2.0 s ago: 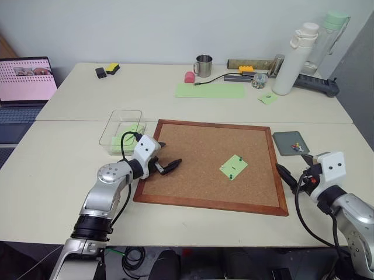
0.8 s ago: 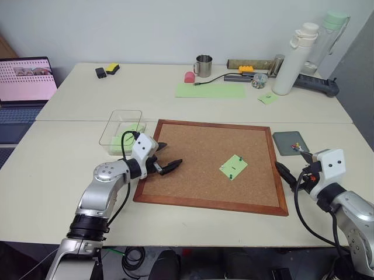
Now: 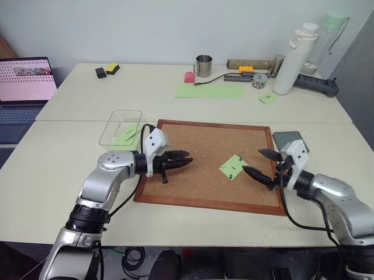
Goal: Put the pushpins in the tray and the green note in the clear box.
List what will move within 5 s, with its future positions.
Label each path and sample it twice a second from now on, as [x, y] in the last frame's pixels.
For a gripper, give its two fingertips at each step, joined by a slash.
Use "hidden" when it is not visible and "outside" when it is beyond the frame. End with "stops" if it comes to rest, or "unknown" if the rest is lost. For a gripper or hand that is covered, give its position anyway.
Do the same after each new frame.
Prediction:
green pushpin: [241, 159] [241, 159] [241, 159] hidden hidden hidden hidden [290, 144] stops
left gripper: [193, 159]/[190, 153] [196, 167]/[195, 166] [199, 167]/[198, 166] [199, 167]/[197, 166] [199, 168]/[197, 166] [199, 168]/[197, 167] [198, 169]/[197, 167] [198, 170]/[196, 168] stops
right gripper: [242, 166]/[258, 150] [229, 163]/[245, 149] [229, 160]/[239, 152] [243, 153]/[246, 150] [265, 146]/[266, 142] [287, 139]/[286, 134] [266, 151]/[267, 145] [240, 164]/[244, 157] [225, 172]/[229, 166] [224, 174]/[226, 172] [238, 154]/[240, 151]

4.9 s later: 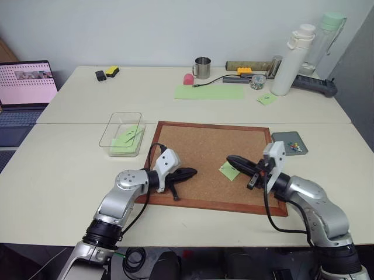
green note: [233, 167] [233, 167] [233, 167] [233, 167] [233, 167] [233, 167] [233, 156] [232, 176] [224, 168] [217, 157] [213, 151]
left gripper: [197, 171]/[195, 170] [197, 173]/[195, 171] [197, 174]/[195, 172] [196, 175]/[194, 173] [196, 175]/[194, 173] [196, 175]/[195, 173] [196, 175]/[195, 173] [197, 146]/[192, 144] [201, 141]/[194, 139] [213, 160]/[203, 151] [217, 156]/[208, 149]
right gripper: [227, 158]/[228, 156] [283, 136]/[285, 134] [282, 138]/[283, 136] [247, 156]/[256, 146] [216, 171]/[226, 159] [214, 169]/[217, 164] [218, 149]/[220, 147] [217, 167]/[217, 164] [220, 155]/[220, 152] [215, 141]/[216, 138] [213, 136]/[214, 133]

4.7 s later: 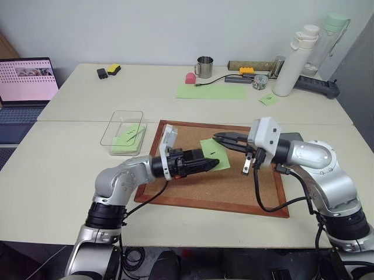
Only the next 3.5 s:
green note: [215, 155] [211, 149] [208, 143] [220, 144] [236, 153] [216, 140] [166, 112] [120, 112]
left gripper: [220, 161]/[209, 152] [215, 153]/[208, 147] [210, 144]/[206, 142] [223, 144]/[219, 143] [238, 155]/[234, 152] [219, 141]/[215, 138] [169, 113]/[165, 112] [123, 114]/[120, 113]
right gripper: [212, 138]/[213, 134] [214, 135]/[215, 132] [216, 132]/[217, 129] [251, 133]/[252, 129] [289, 138]/[288, 133] [276, 132]/[280, 126] [247, 130]/[257, 119] [224, 138]/[231, 124]

